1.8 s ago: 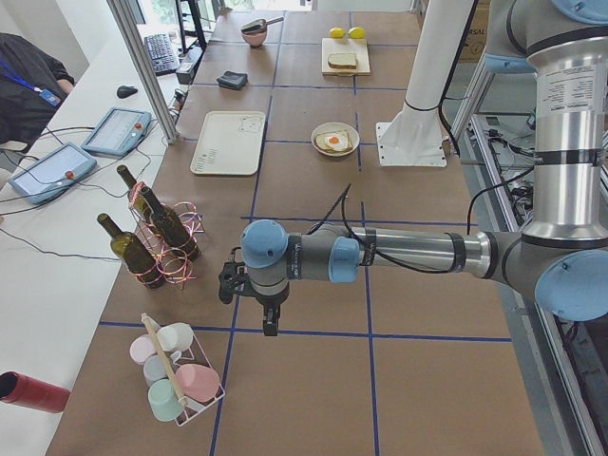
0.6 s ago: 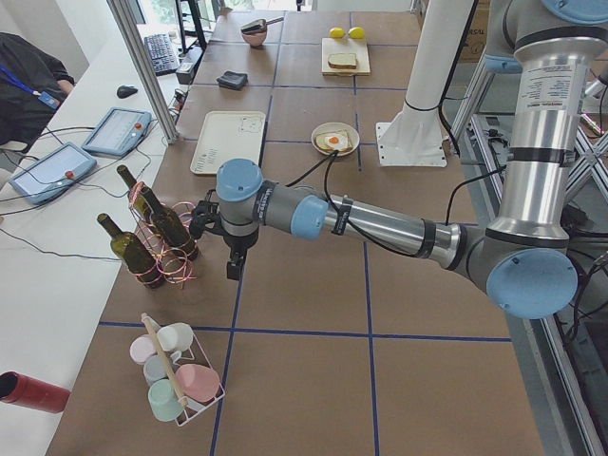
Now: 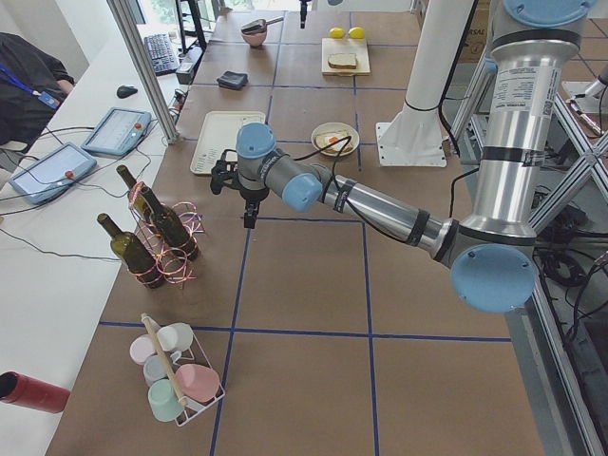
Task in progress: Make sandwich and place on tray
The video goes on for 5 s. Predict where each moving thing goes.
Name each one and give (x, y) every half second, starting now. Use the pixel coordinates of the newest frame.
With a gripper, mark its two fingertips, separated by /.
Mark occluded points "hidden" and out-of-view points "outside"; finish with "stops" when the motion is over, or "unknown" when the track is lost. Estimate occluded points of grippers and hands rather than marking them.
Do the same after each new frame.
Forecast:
plain bread slice: (342, 60) (342, 60) (342, 60) (342, 60) (342, 60) (342, 60) (342, 61) (341, 62) (336, 66) (327, 70) (319, 75)
robot's left gripper: (251, 226)/(257, 199) (268, 201)/(270, 176) (276, 185)/(275, 160) (277, 181)/(276, 156) (276, 181)/(276, 156) (276, 181)/(275, 157) (275, 182)/(275, 157) (275, 182)/(274, 158) (274, 183)/(274, 159) stops
robot's right gripper: (305, 31)/(305, 25) (324, 38)/(324, 32) (334, 51)/(334, 45) (340, 59)/(340, 52) (343, 60)/(344, 54) (344, 60)/(344, 57) (344, 59)/(344, 58) (343, 59)/(343, 58) (341, 52)/(341, 52) (330, 51)/(330, 51) (320, 62)/(320, 62)

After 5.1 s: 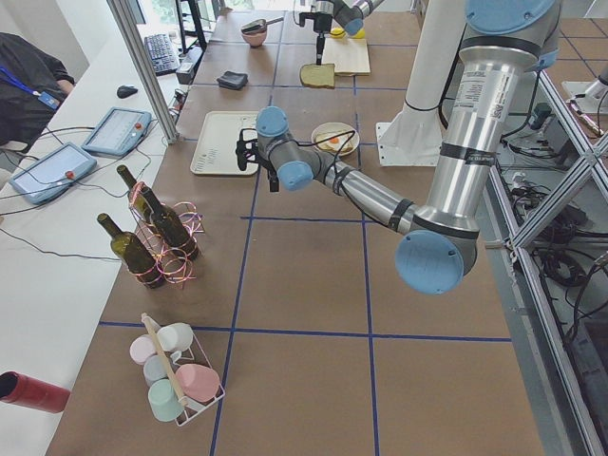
plain bread slice: (317, 76) (327, 100) (337, 125) (338, 132) (334, 134) hidden hidden hidden hidden (334, 135) (334, 135)
robot's left gripper: (274, 189)/(272, 165) (274, 193)/(272, 169) (273, 197)/(271, 173) (271, 201)/(270, 177) (272, 200)/(270, 176) (282, 188)/(280, 165) (307, 176)/(303, 156) (325, 164)/(322, 152) (338, 162)/(335, 152) (343, 161)/(340, 153) (345, 160)/(343, 153)
robot's right gripper: (320, 67)/(320, 67) (334, 100)/(334, 100) (342, 119)/(342, 119) (340, 124)/(340, 124) (336, 124)/(335, 123) (330, 120)/(330, 117) (320, 102)/(322, 94) (313, 84)/(314, 74) (310, 77)/(310, 67) (307, 73)/(308, 63) (307, 71)/(308, 62)

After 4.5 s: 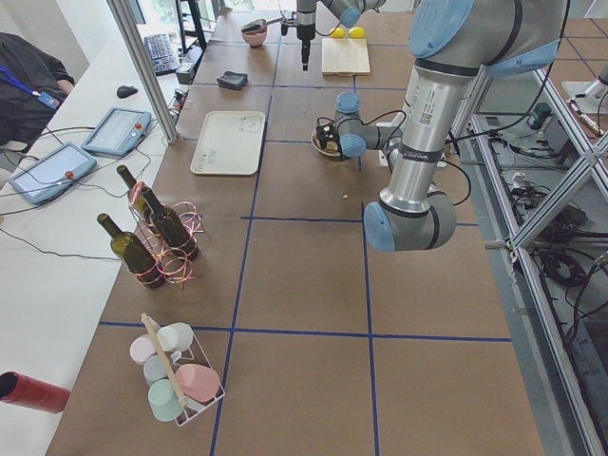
plain bread slice: (334, 135) (334, 135) (334, 135) (330, 126) (326, 113) (303, 113) (274, 116) (253, 120) (240, 125) (228, 131) (220, 134)
round white plate: (335, 140) (335, 140) (335, 140) (332, 130) (328, 117) (305, 116) (277, 120) (256, 124) (244, 129) (233, 134) (225, 138)
toast with fried egg: (333, 142) (333, 142) (333, 142) (330, 132) (326, 119) (303, 118) (275, 122) (254, 126) (243, 132) (232, 137) (224, 141)
robot's left gripper: (343, 161)/(341, 152) (345, 160)/(343, 153) (345, 156)/(344, 154) (344, 144)/(344, 143) (342, 133)/(341, 133) (313, 136)/(313, 135) (286, 135)/(286, 134) (268, 139)/(268, 138) (252, 143)/(252, 142) (245, 146)/(244, 145) (249, 150)/(244, 145)
robot's right gripper: (307, 73)/(308, 63) (307, 71)/(308, 62) (308, 69)/(309, 60) (307, 62)/(306, 52) (306, 49)/(303, 38) (304, 30)/(301, 21) (305, 16)/(301, 8) (305, 12)/(303, 4) stops

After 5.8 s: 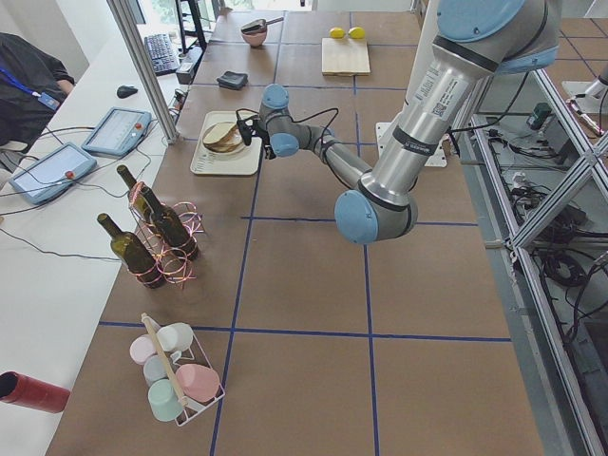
robot's left gripper: (267, 158)/(258, 138) (268, 165)/(264, 144) (248, 184)/(250, 163) (240, 228)/(247, 204) (252, 299)/(262, 270) (261, 331)/(269, 298) stops

